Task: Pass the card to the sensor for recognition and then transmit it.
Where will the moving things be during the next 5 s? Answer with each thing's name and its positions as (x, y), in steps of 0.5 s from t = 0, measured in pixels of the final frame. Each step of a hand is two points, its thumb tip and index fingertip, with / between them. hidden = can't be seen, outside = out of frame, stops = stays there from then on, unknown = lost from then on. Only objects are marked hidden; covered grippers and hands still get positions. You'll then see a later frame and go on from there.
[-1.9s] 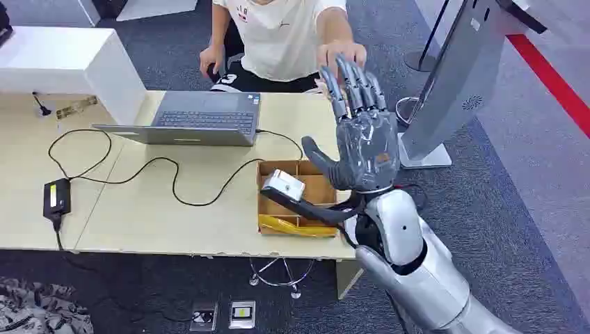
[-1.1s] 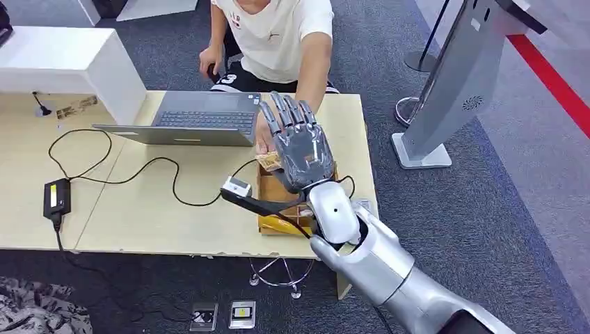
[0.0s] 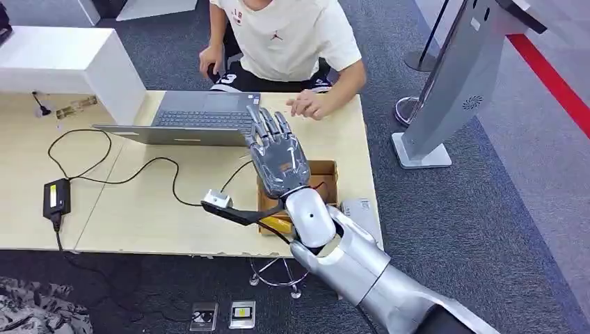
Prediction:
light gold printed card: hidden hidden hidden hidden hidden hidden (367, 220) (371, 204) hidden hidden hidden
robot hand: (249, 139)/(249, 107) (299, 135)/(308, 105) (360, 159)/(378, 132) (365, 185)/(384, 160) (367, 203)/(385, 180) (364, 209)/(381, 186) (363, 216)/(381, 195) (370, 199)/(392, 174) (359, 170)/(381, 143) (336, 139)/(355, 110) (313, 108)/(328, 78)
human hand on the right: (289, 102)/(292, 114) (330, 129)/(336, 137) (325, 132)/(327, 137) (325, 133)/(326, 139) (326, 135)/(326, 141) (326, 137)/(326, 144) (326, 137)/(326, 144) (326, 137)/(326, 144) (321, 130)/(321, 137) (313, 118)/(312, 126) (304, 105)/(303, 114)

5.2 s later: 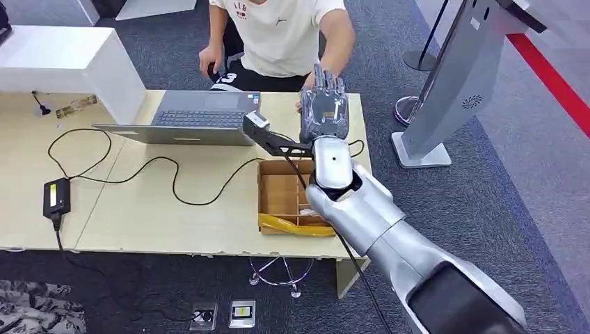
robot hand: (303, 95)/(317, 65) (288, 130)/(295, 67) (299, 194)/(312, 129) (319, 226)/(323, 167) (317, 237)/(316, 181) (310, 239)/(306, 186) (311, 234)/(307, 184) (318, 215)/(317, 177) (323, 196)/(329, 171) (325, 199)/(331, 172) (324, 201)/(330, 172)
human hand on the right: (301, 101)/(300, 110) (330, 107)/(332, 118) (341, 113)/(347, 125) (348, 132)/(354, 140) (355, 133)/(360, 142) (360, 133)/(366, 142) stops

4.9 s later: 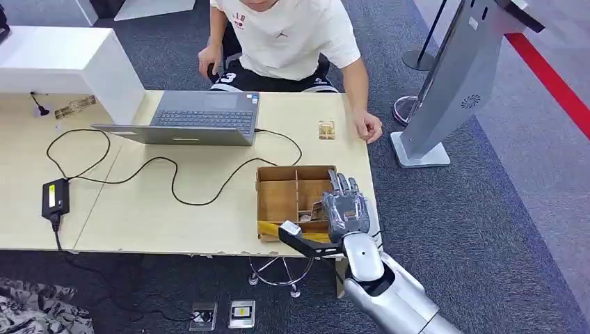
robot hand: (325, 200)/(331, 172) (323, 202)/(325, 176) (321, 204)/(319, 180) (320, 204)/(315, 179) (319, 204)/(312, 174) (318, 203)/(310, 173) (318, 203)/(310, 174) (324, 198)/(321, 174) (327, 193)/(332, 169) (329, 193)/(334, 167) (332, 194)/(330, 172)

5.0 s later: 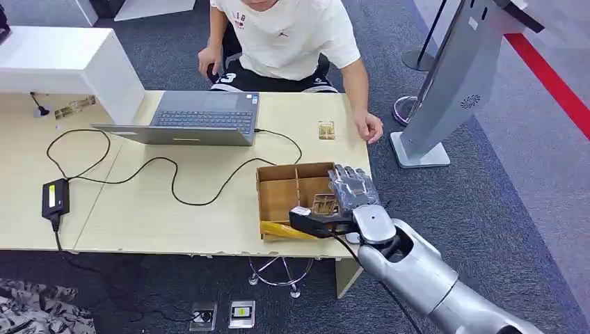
robot hand: (332, 194)/(330, 172) (330, 191)/(322, 164) (325, 197)/(315, 170) (321, 204)/(308, 177) (317, 207)/(304, 181) (317, 201)/(313, 177) (317, 195)/(322, 173) (318, 195)/(322, 172) (322, 192)/(325, 170) (324, 181)/(327, 159) (325, 165)/(326, 142)
human hand on the right: (362, 135)/(369, 143) (362, 135)/(369, 143) (362, 135)/(369, 143) (362, 135)/(369, 143) (362, 135)/(369, 143) (362, 135)/(369, 143) (362, 135)/(369, 143) (362, 135)/(369, 143) (362, 135)/(370, 143) (348, 120)/(356, 129) (325, 95)/(333, 104)

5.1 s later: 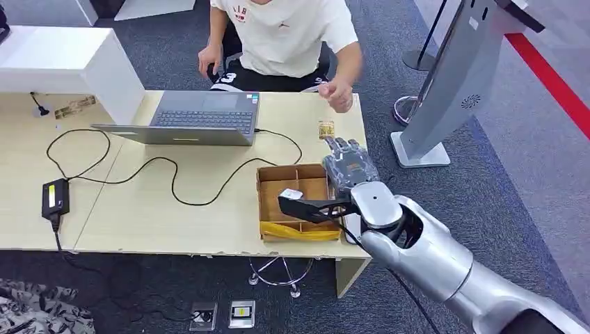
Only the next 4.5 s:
brown printed card: hidden hidden (290, 69) (295, 90) (298, 134) (293, 153) (296, 156) (320, 186) (319, 209) (318, 211)
robot hand: (325, 162)/(326, 138) (317, 134)/(322, 108) (290, 42)/(309, 1) (301, 62)/(314, 6) (318, 96)/(328, 34) (372, 135)/(397, 74) (439, 211)/(491, 156) (444, 290)/(486, 276) outside outside
human hand on the right: (321, 90)/(328, 100) (309, 126)/(317, 139) (294, 100)/(297, 121) (291, 96)/(286, 105) (298, 133)/(300, 146) (300, 150)/(302, 162) (303, 157)/(309, 166) (314, 181)/(323, 185) (306, 209)/(320, 216) (321, 164)/(338, 163)

